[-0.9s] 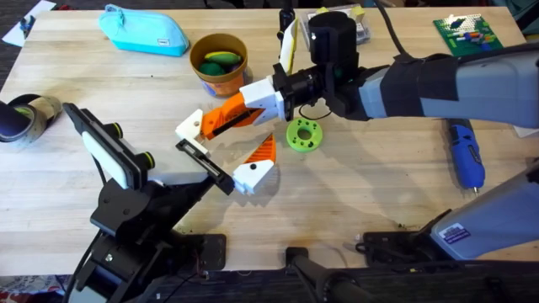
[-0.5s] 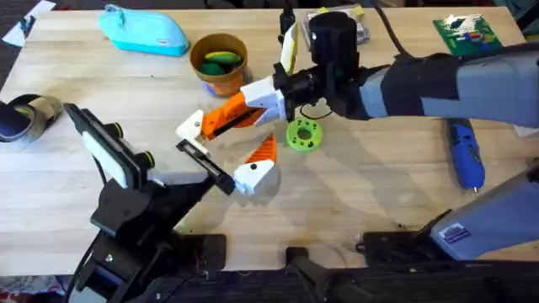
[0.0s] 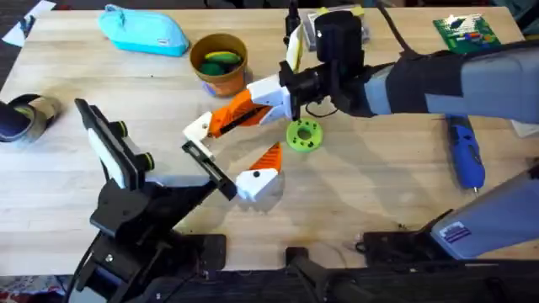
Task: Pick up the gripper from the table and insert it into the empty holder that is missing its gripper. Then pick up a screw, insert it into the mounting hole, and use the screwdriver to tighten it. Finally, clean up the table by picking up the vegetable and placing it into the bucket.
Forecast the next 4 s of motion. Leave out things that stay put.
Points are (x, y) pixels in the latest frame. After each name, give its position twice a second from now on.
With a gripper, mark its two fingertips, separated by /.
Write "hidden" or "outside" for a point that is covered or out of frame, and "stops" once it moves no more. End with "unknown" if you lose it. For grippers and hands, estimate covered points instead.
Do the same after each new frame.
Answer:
orange gripper finger with black pad: (233, 119) (234, 119) (236, 119) (236, 122) (233, 131) (231, 130) stops
left gripper: (263, 108)/(280, 141) (264, 109)/(281, 143) (265, 110)/(282, 145) (265, 112)/(284, 147) (261, 120)/(287, 151) (258, 118)/(284, 149) (254, 114)/(281, 145) (255, 115)/(284, 148) (256, 116)/(286, 150)
right gripper: (227, 115)/(238, 125) (228, 116)/(240, 126) (230, 117)/(241, 127) (229, 120)/(241, 130) (224, 129)/(235, 140) (220, 127)/(232, 138) (215, 122)/(228, 135) (212, 120)/(230, 135) (208, 118)/(231, 136)

